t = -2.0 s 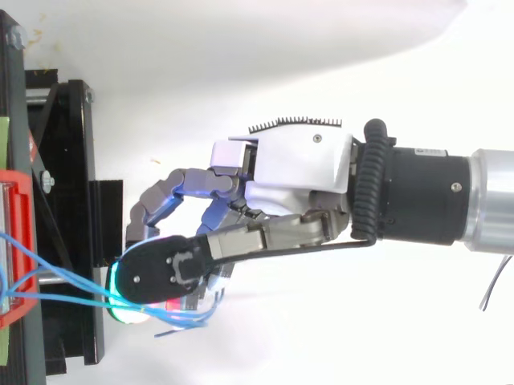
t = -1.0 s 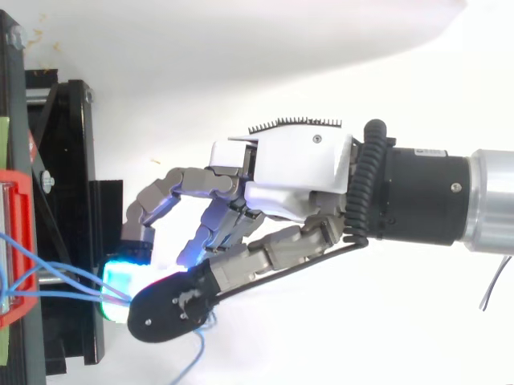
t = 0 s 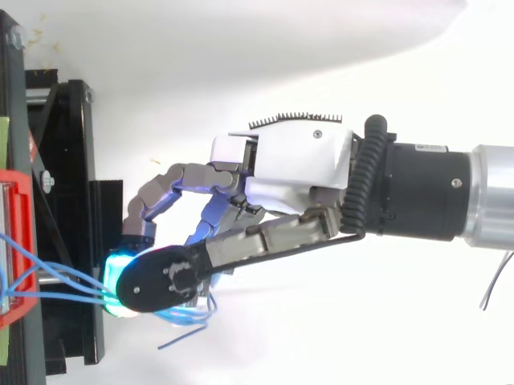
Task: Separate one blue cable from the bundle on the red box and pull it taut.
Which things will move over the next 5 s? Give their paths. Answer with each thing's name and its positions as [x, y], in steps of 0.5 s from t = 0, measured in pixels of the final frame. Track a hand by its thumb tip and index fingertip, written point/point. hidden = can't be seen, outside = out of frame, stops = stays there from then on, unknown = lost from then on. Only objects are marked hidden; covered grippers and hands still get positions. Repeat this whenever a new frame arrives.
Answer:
blue cable: [119, 297] [124, 278] [141, 242] [111, 241] [81, 240] [62, 242] [61, 251] [62, 256] [62, 262] [66, 269] [72, 276]
blue cable: [111, 290] [116, 274] [133, 246] [103, 244] [73, 243] [55, 243] [56, 245] [57, 246] [58, 248] [61, 253] [66, 261]
blue cable: [111, 302] [120, 283] [133, 249] [105, 256] [77, 262] [60, 268] [60, 273] [63, 274] [62, 276] [64, 281] [68, 288]
robot hand with glowing fingertips: [120, 293]/[123, 315] [120, 227]/[137, 278] [133, 180]/[153, 220] [137, 206]/[139, 227] [142, 232]/[125, 234] [138, 258]/[109, 242] [121, 283]/[88, 253] [113, 290]/[78, 258] [107, 298]/[79, 269] [112, 307]/[95, 280] [123, 317]/[115, 291]

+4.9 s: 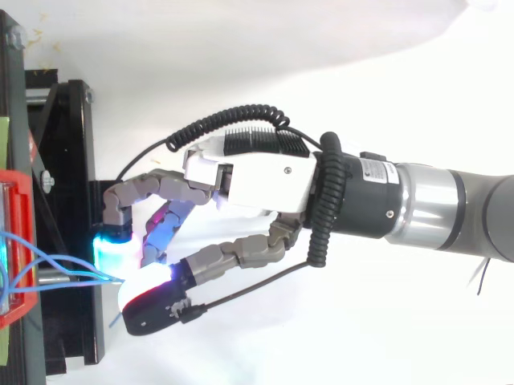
blue cable: [72, 272] [72, 293] [66, 296] [57, 281] [62, 282] [74, 287] [83, 288] [85, 278] [96, 267] [106, 267] [115, 273]
blue cable: [66, 258] [69, 270] [68, 275] [65, 275] [63, 277] [62, 275] [68, 272] [68, 269] [68, 261] [73, 263] [80, 272]
blue cable: [68, 285] [66, 300] [63, 309] [61, 310] [63, 311] [66, 310] [71, 306] [73, 302] [78, 295] [82, 292] [84, 293]
robot hand with glowing fingertips: [124, 310]/[116, 284] [120, 344]/[108, 320] [111, 361]/[94, 345] [102, 351]/[81, 349] [102, 329]/[86, 348] [106, 311]/[93, 343] [115, 325]/[104, 335] [121, 319]/[112, 325] [134, 285]/[123, 300] [144, 278]/[133, 300] [153, 291]/[143, 315]

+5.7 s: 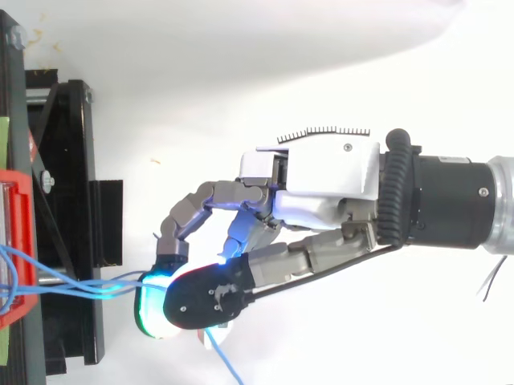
blue cable: [128, 282] [120, 281] [115, 281] [116, 285] [115, 285] [116, 285] [117, 287] [119, 288] [132, 260] [142, 240] [143, 242]
blue cable: [90, 283] [88, 282] [87, 281] [87, 280] [87, 280] [87, 280] [88, 281] [89, 282] [91, 265] [96, 252] [100, 252]
blue cable: [87, 294] [81, 292] [76, 290] [74, 290] [74, 290] [74, 290] [75, 291] [77, 292] [85, 275] [91, 263] [93, 263]
robot hand with glowing fingertips: [165, 308]/[157, 336] [161, 315]/[154, 340] [158, 320]/[151, 342] [158, 318]/[152, 342] [158, 317]/[151, 342] [167, 334]/[151, 342] [173, 347]/[153, 342] [174, 349]/[158, 340] [196, 308]/[186, 292] [210, 283]/[204, 262] [211, 284]/[204, 264]

